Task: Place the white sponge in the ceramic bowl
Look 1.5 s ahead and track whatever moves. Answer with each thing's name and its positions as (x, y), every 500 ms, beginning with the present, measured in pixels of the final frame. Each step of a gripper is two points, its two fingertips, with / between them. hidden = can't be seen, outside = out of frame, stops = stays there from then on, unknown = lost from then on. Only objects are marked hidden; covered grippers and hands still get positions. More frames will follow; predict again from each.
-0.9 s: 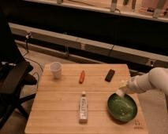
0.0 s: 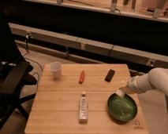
white sponge: (121, 93) (121, 93) (120, 92) (121, 97)
robot's right gripper: (124, 93)/(119, 90) (124, 93)/(119, 90) (127, 96)/(114, 87) (131, 101)/(114, 90)

